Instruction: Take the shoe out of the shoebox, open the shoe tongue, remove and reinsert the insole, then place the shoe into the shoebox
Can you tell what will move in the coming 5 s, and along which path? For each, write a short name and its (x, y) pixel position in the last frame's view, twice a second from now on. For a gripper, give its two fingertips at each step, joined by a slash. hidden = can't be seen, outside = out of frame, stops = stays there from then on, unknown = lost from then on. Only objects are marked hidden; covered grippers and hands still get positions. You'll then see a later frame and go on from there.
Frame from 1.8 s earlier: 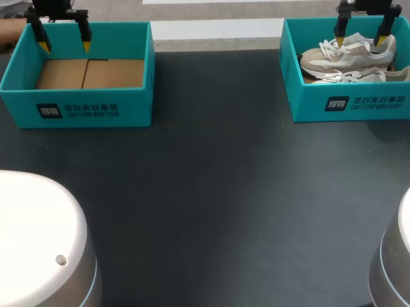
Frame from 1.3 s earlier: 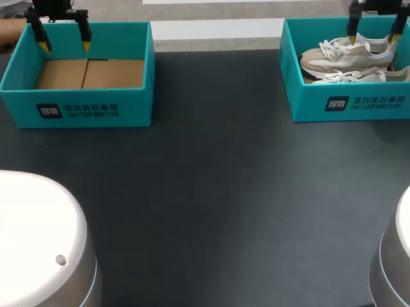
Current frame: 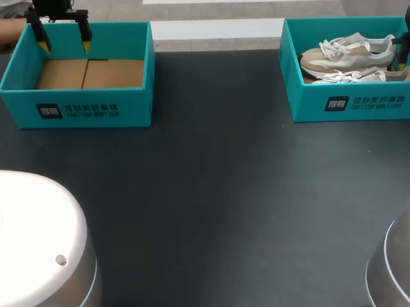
white and beige sneaker: (359, 85) (359, 85) (359, 85) (359, 80) (360, 73) (360, 63) (360, 41) (356, 27) (352, 21) (346, 26) (311, 56)
robot's right gripper: (401, 72)/outside (406, 75)/outside (400, 83)/outside (396, 91)/outside (403, 89)/(408, 88) outside outside outside outside (409, 25)/outside (377, 55)/(382, 54)

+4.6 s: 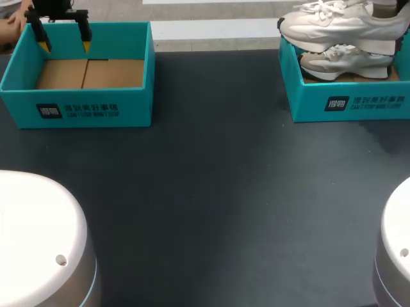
white and beige sneaker: (345, 28) (302, 63) (275, 88) (280, 91) (258, 113) (224, 143) (213, 163) (208, 175) (209, 181) stops
robot's right gripper: (404, 29)/(409, 28) (368, 61)/(373, 60) (343, 83)/(349, 82) (348, 85)/(353, 84) (327, 116)/(333, 115) (294, 147)/(300, 147) (277, 157)/(282, 156) (269, 168)/(273, 168) (269, 176)/(273, 175) (265, 181)/(271, 180) (244, 172)/(277, 168)

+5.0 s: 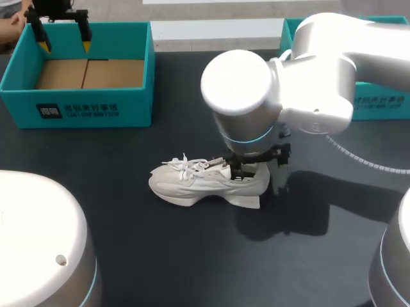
robot's right gripper: (244, 172)/(277, 168) (242, 155)/(275, 138) (242, 157)/(264, 131) (263, 162)/(271, 135) (282, 167)/(274, 143) (283, 167)/(275, 143) (297, 180)/(288, 150) (301, 186)/(293, 154) (313, 195)/(308, 164) (308, 203)/(306, 174) (308, 203)/(305, 173)

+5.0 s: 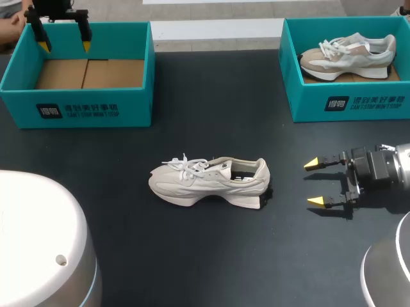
white and beige sneaker: (209, 183) (209, 183) (209, 183) (207, 182) (203, 180) (202, 180) (202, 180) (202, 180) (213, 184) (224, 188) (225, 188)
robot's right gripper: (308, 203)/(305, 173) (297, 198)/(298, 170) (275, 199)/(281, 171) (259, 202)/(266, 174) (251, 201)/(258, 174) (246, 200)/(254, 174) (236, 198)/(242, 172) (230, 198)/(235, 174) (246, 198)/(246, 174) (258, 202)/(256, 178) (257, 202)/(256, 179)

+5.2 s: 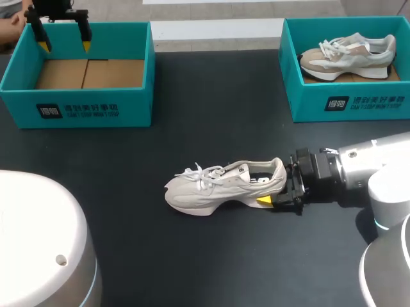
robot's left gripper: (52, 53)/(86, 53) (53, 53)/(87, 52) (74, 71)/(109, 65) (105, 101)/(139, 90) (137, 123)/(171, 111) (142, 127)/(176, 116) (145, 134)/(180, 123) (174, 151)/(209, 141) (202, 166)/(238, 159) (219, 170)/(254, 167) (221, 177)/(254, 177)

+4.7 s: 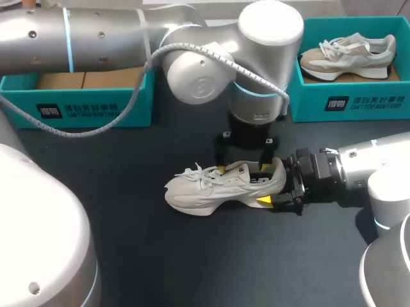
robot's left gripper: (223, 171)/(258, 169) (216, 179)/(248, 180) (211, 176)/(234, 177) (214, 172)/(215, 172) (186, 179)/(188, 179) (174, 189)/(180, 189) (148, 188)/(178, 183) (151, 167)/(187, 164) (157, 134)/(194, 143) (185, 121)/(208, 138) (202, 127)/(203, 129)

